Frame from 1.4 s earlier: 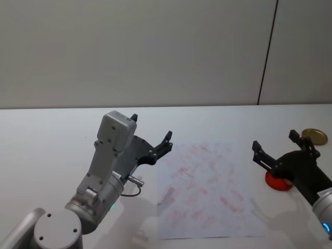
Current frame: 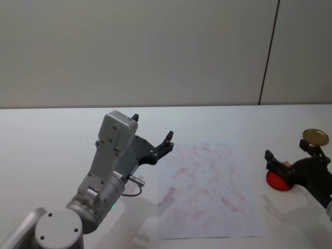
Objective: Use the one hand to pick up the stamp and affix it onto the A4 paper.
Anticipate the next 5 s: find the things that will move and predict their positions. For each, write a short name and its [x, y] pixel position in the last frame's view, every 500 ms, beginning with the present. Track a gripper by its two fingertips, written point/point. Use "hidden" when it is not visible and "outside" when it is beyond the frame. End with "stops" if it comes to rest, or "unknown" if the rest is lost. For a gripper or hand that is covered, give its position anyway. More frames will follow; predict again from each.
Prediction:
wooden block stamp: [288, 172] [288, 172] [288, 172] [288, 172] [287, 172] [286, 168] [271, 169] [247, 174] [235, 191] [227, 203] [226, 209]
robot's right gripper: [266, 155]/[298, 144] [273, 166]/[304, 156] [275, 173]/[305, 164] [273, 175]/[301, 167] [276, 175]/[291, 171] [281, 172]/[288, 169] [267, 166]/[274, 163] [242, 178]/[248, 174] [228, 195]/[234, 191] [222, 207]/[227, 203] [221, 213]/[226, 208]

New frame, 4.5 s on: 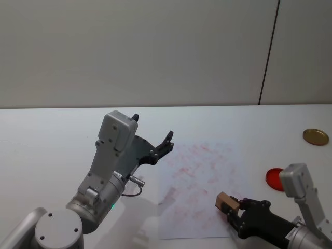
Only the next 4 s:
wooden block stamp: [227, 203] [226, 209] [225, 211] [225, 205] [241, 178] [266, 163] [283, 165] [287, 167] [285, 170]
robot's right gripper: [222, 207]/[227, 203] [221, 213]/[226, 208] [221, 217]/[226, 211] [221, 213]/[226, 208] [235, 179]/[241, 175] [262, 163]/[268, 160] [278, 168]/[284, 165] [281, 168]/[287, 166] [278, 172]/[285, 169]

